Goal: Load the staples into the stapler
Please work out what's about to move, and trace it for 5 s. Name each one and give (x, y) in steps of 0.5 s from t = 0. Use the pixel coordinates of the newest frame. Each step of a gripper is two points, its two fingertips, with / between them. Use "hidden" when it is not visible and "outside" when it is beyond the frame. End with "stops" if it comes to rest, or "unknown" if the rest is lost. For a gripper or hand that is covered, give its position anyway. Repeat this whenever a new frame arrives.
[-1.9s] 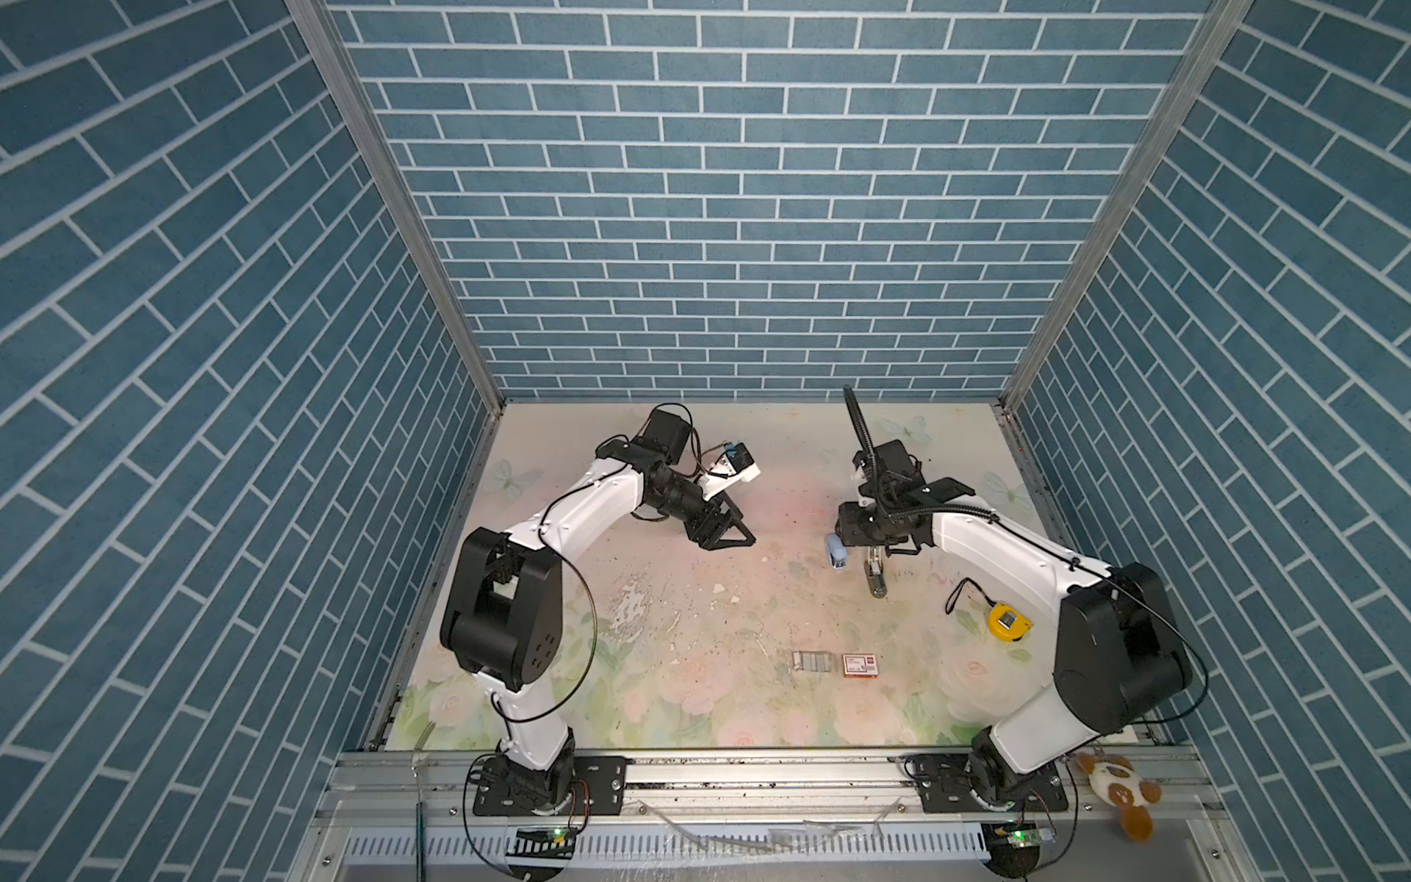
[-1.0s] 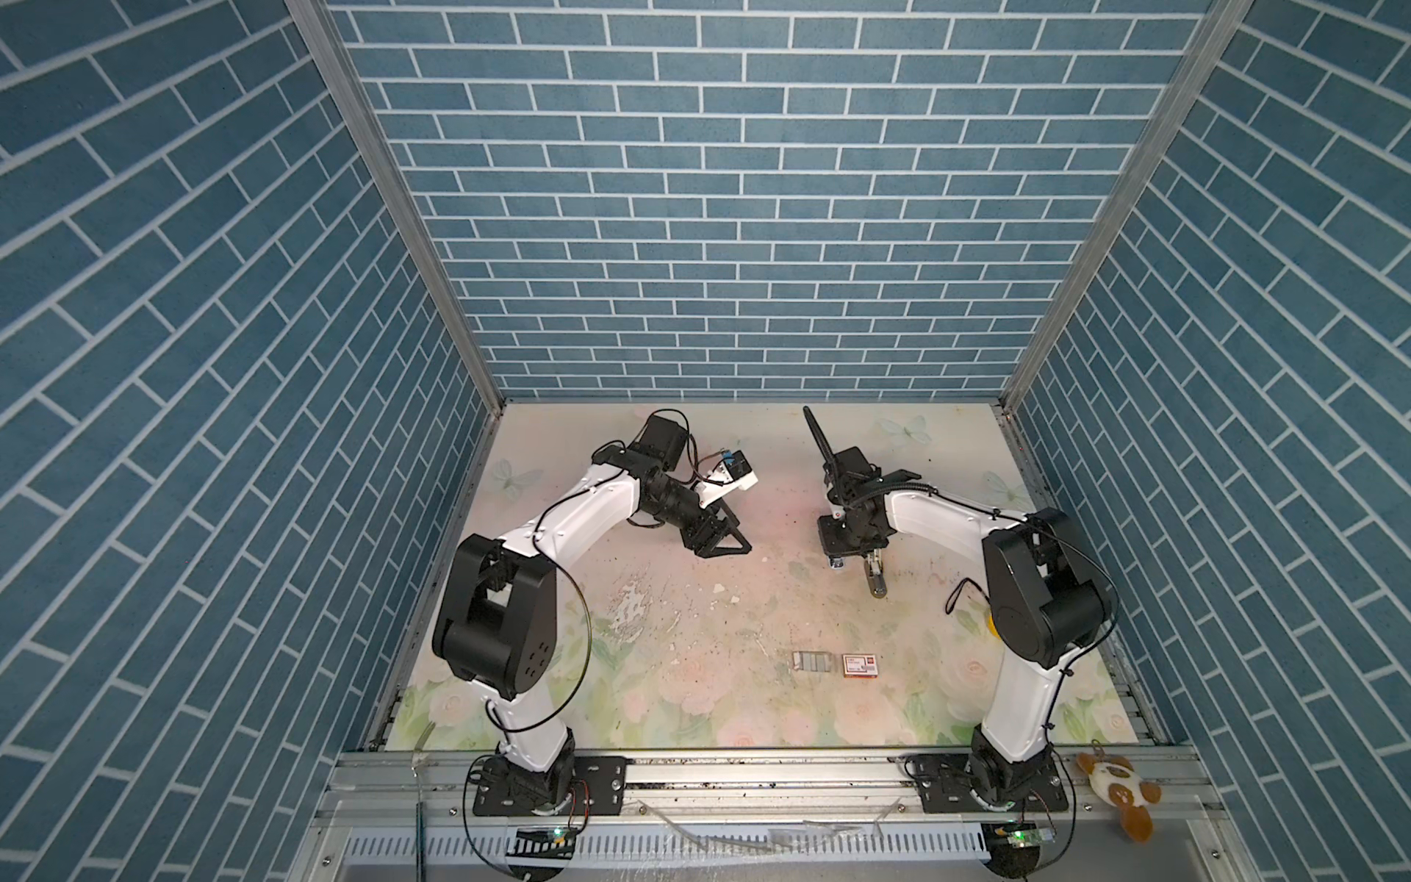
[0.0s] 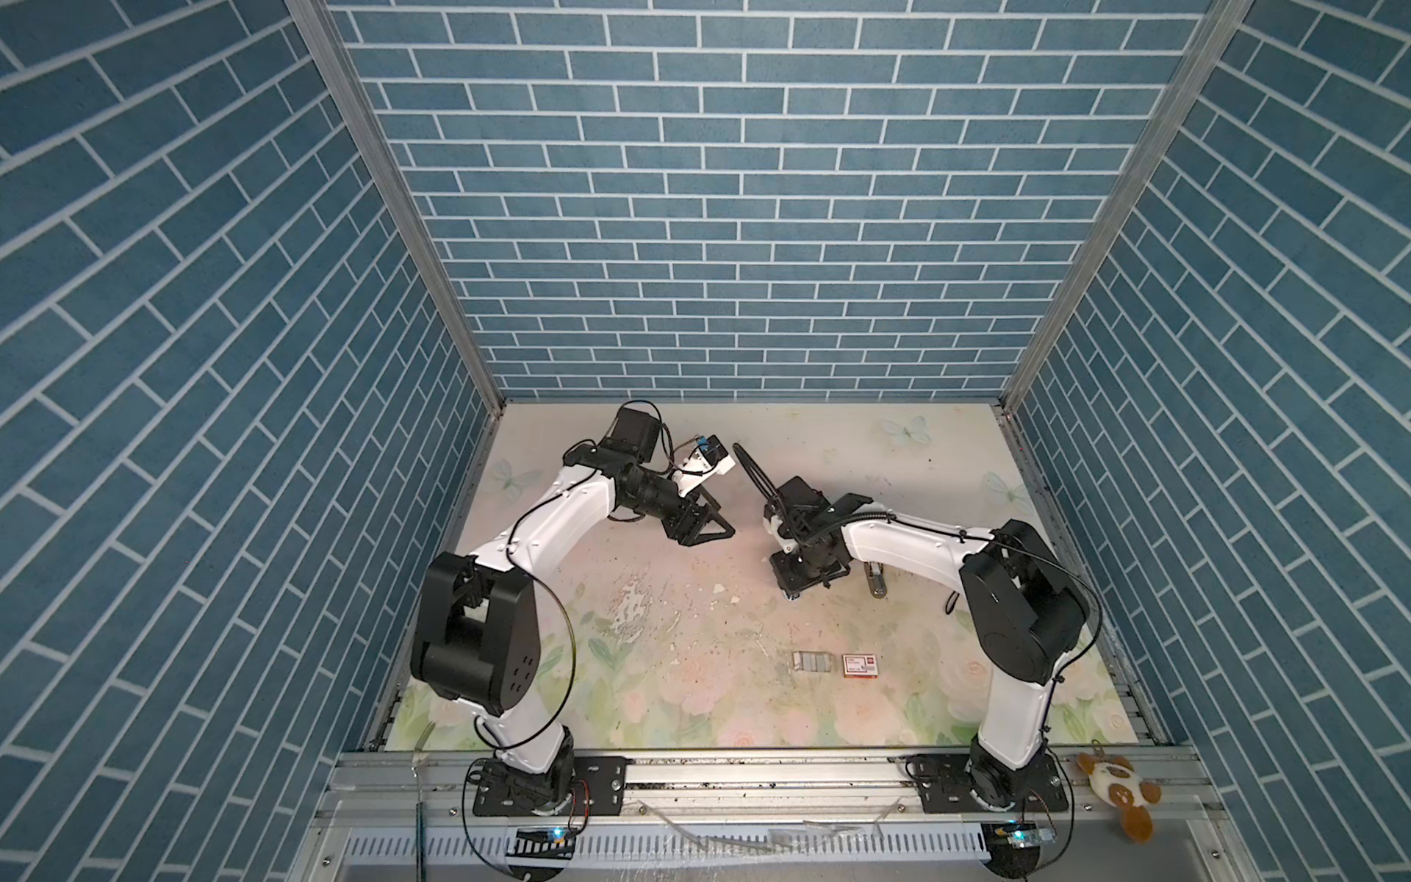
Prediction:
robot's left gripper: (719, 509)/(732, 532) (712, 514)/(724, 540) (707, 531)/(715, 561) (705, 529)/(710, 563) (762, 561)/(754, 594) (777, 574)/(760, 605) (786, 579)/(768, 607) (779, 587)/(769, 602) (776, 590)/(770, 601) (773, 580)/(769, 593) (771, 579)/(769, 592)
robot's right gripper: (781, 584)/(792, 579) (762, 597)/(774, 590) (756, 599)/(779, 586) (771, 583)/(795, 573) (830, 579)/(849, 578) (847, 593)/(866, 594) (849, 595)/(868, 597) (851, 592)/(869, 595) (845, 598)/(862, 601) (802, 576)/(814, 579) (788, 586)/(797, 588)

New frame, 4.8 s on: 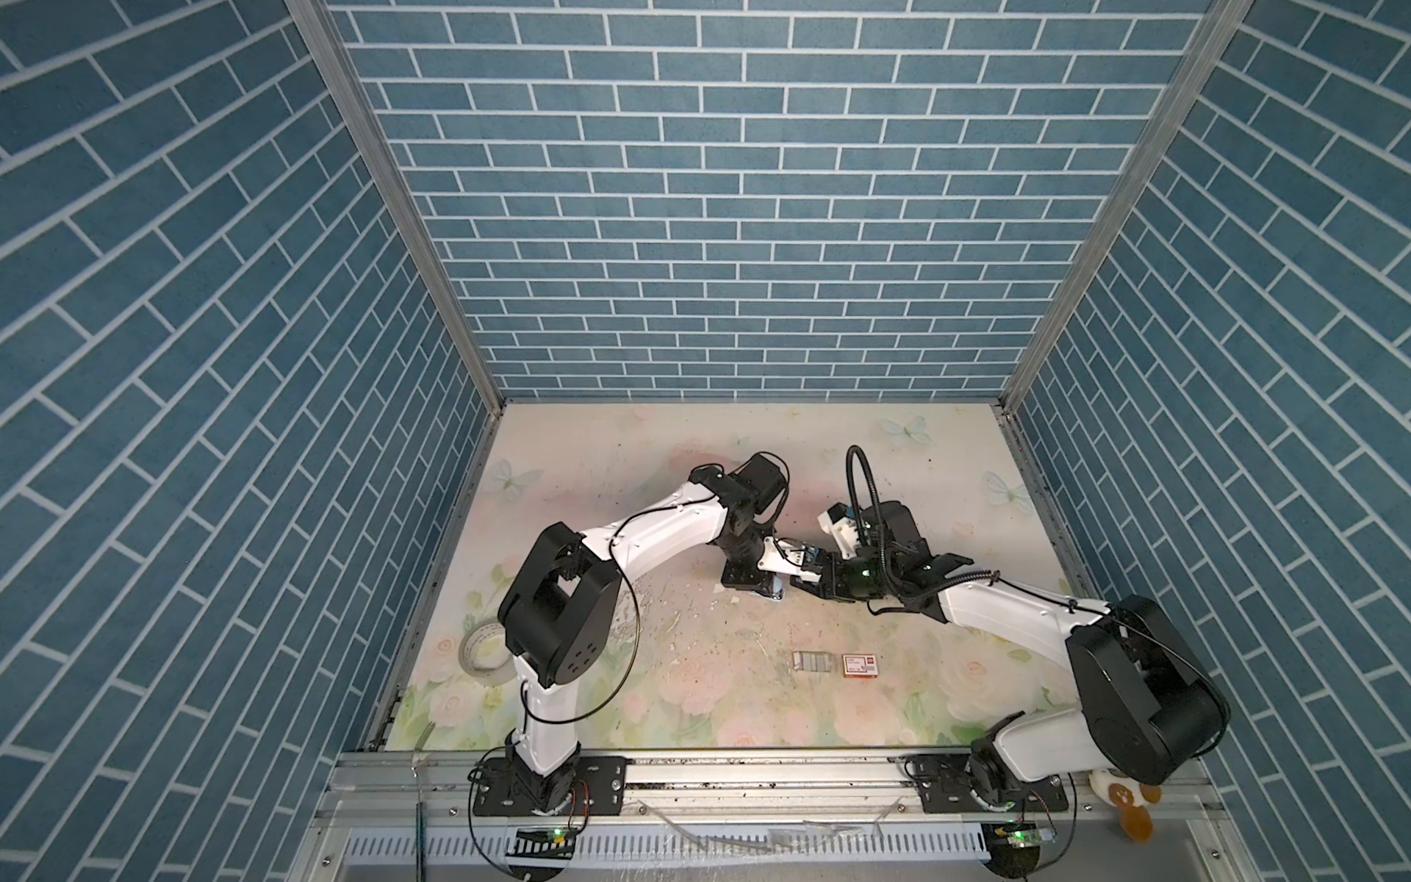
blue stapler: (769, 584) (771, 580) (772, 576) (774, 571) (773, 559) (772, 547) (775, 553) (778, 558) (787, 555) (802, 549) (806, 568)
robot's left gripper: (771, 581)/(769, 594) (773, 579)/(771, 592) (777, 574)/(775, 587) (790, 559)/(790, 572) (786, 540)/(788, 551) (787, 521)/(789, 528) (795, 532)/(795, 538) (801, 538)/(800, 544) (794, 533)/(796, 547) (733, 499)/(747, 516) (687, 466)/(710, 481)
robot's right gripper: (790, 581)/(801, 583) (783, 590)/(792, 592) (780, 588)/(788, 589) (771, 586)/(778, 588) (781, 587)/(795, 590) (790, 569)/(806, 566) (772, 568)/(786, 565) (765, 561)/(769, 558) (766, 566)/(771, 564) (787, 556)/(796, 556) (798, 583)/(810, 582)

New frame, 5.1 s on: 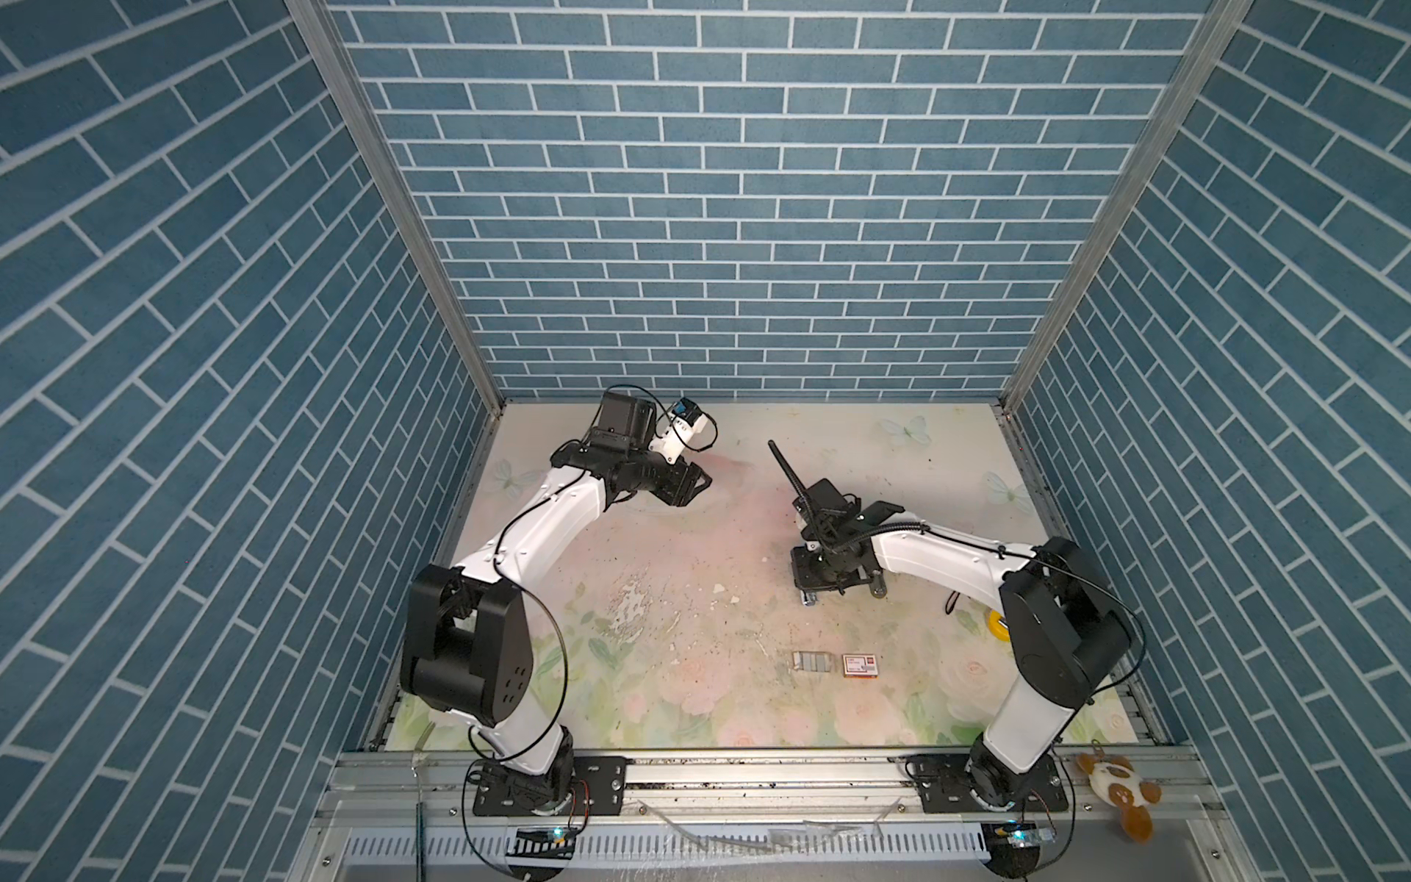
robot's left gripper: (686, 466)/(710, 482) (685, 470)/(709, 485) (685, 474)/(708, 489) (684, 476)/(708, 491) (675, 483)/(700, 498) (688, 485)/(711, 502) (699, 492)/(722, 509) stops
robot's right gripper: (797, 583)/(809, 581) (798, 588)/(810, 586) (796, 587)/(808, 585) (790, 589)/(809, 585) (795, 586)/(816, 583) (803, 625)/(817, 623) (809, 652)/(817, 651) stops

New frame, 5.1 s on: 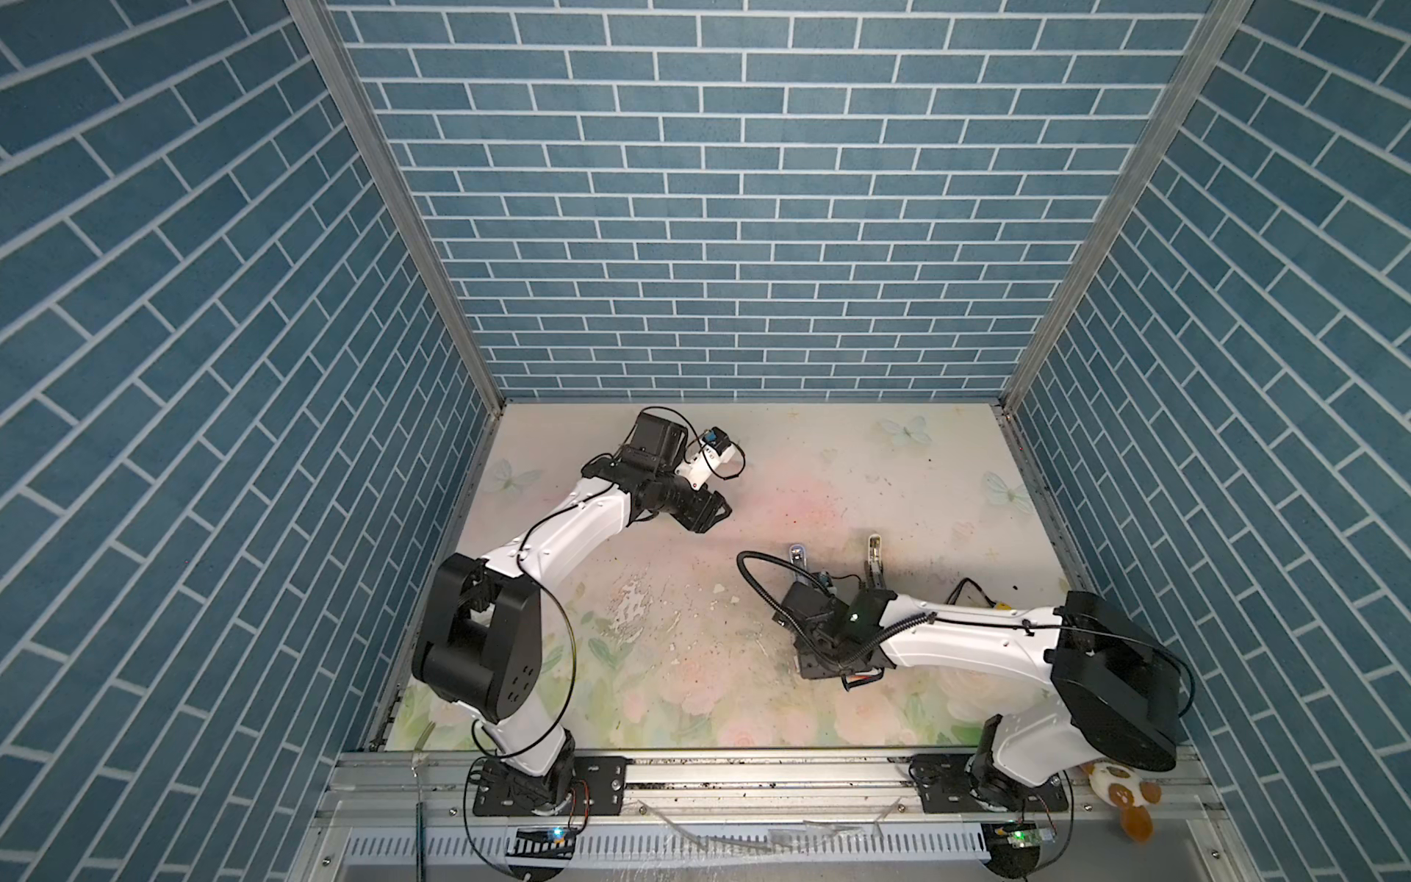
robot's right gripper: (814, 659)/(824, 658) (814, 658)/(825, 656) (814, 659)/(825, 658) (813, 658)/(822, 657) (814, 657)/(820, 656) (816, 651)/(821, 650) (807, 629)/(812, 628) (798, 582)/(803, 581) stops

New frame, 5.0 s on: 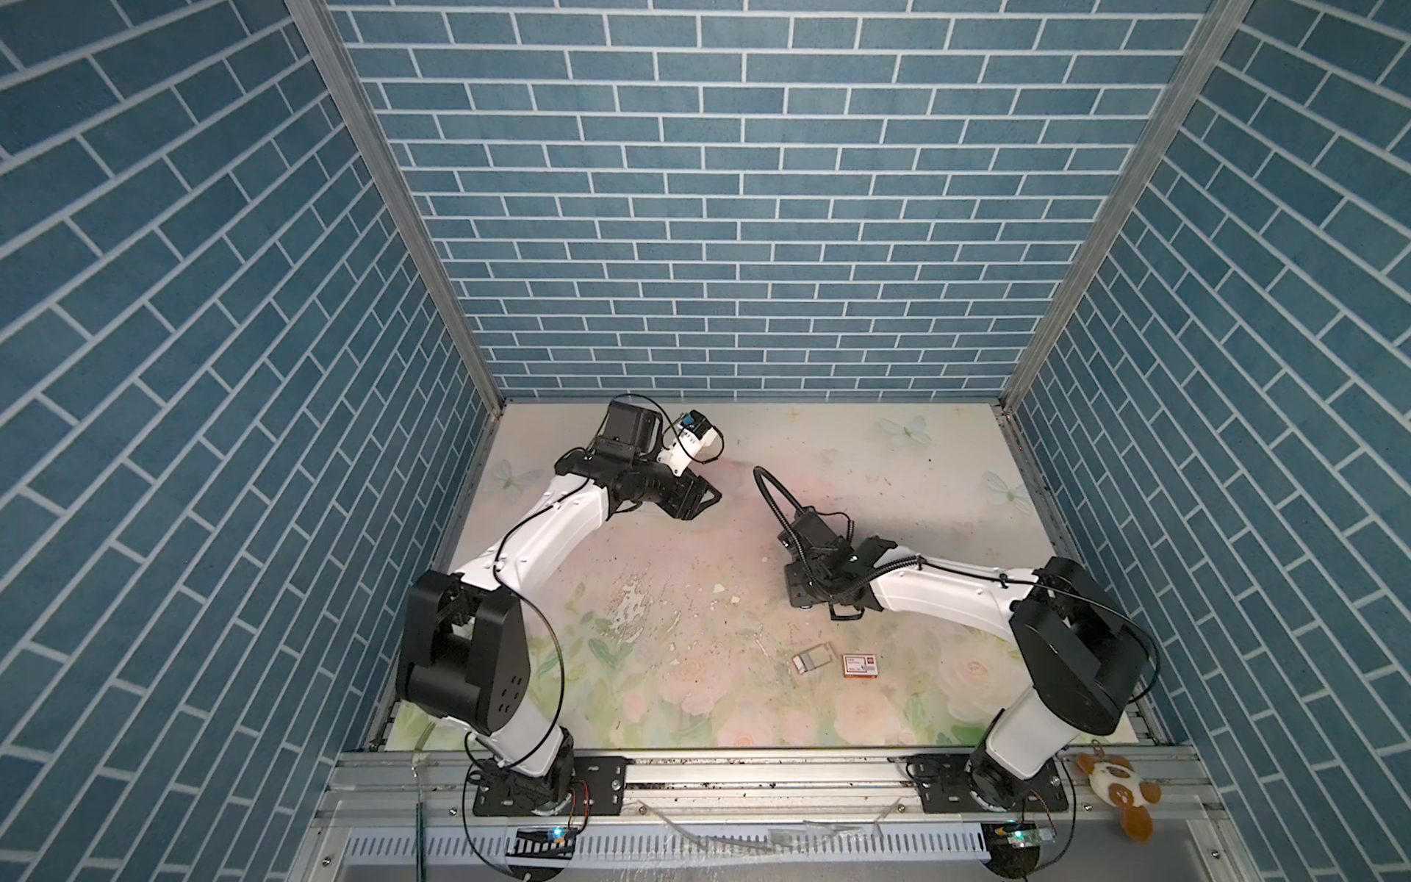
robot's right gripper: (801, 581)/(806, 580) (801, 583)/(806, 582) (802, 586)/(807, 585) (801, 585)/(806, 584) (803, 588)/(808, 587) (803, 588)/(809, 587) (803, 590)/(811, 589) (805, 587)/(817, 585) (815, 607)/(827, 604) (813, 651)/(823, 647) (803, 660)/(814, 656)

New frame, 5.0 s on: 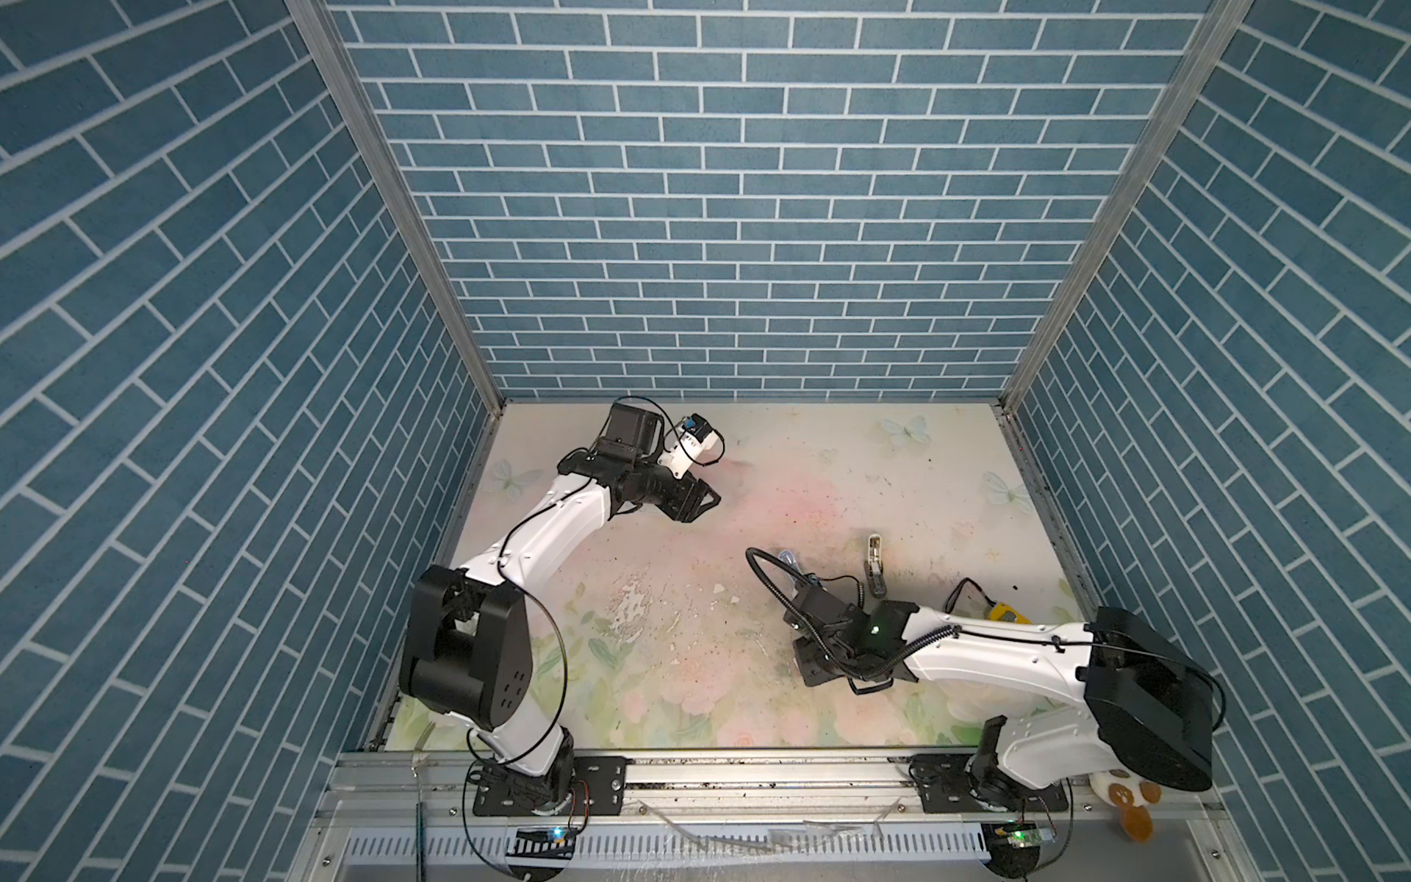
robot's left gripper: (696, 483)/(718, 500) (696, 483)/(718, 500) (699, 484)/(720, 501) (699, 484)/(721, 501) (699, 486)/(721, 503) (700, 486)/(721, 503) (702, 487)/(723, 504) (703, 509)/(726, 520) (706, 543)/(728, 548) (729, 583)/(749, 591) (743, 608)/(762, 616)
robot's right gripper: (803, 660)/(814, 656) (799, 663)/(811, 659) (804, 660)/(809, 658) (803, 657)/(814, 653) (803, 657)/(813, 654) (804, 654)/(809, 652) (802, 642)/(807, 640) (801, 641)/(806, 640) (781, 611)/(786, 611) stops

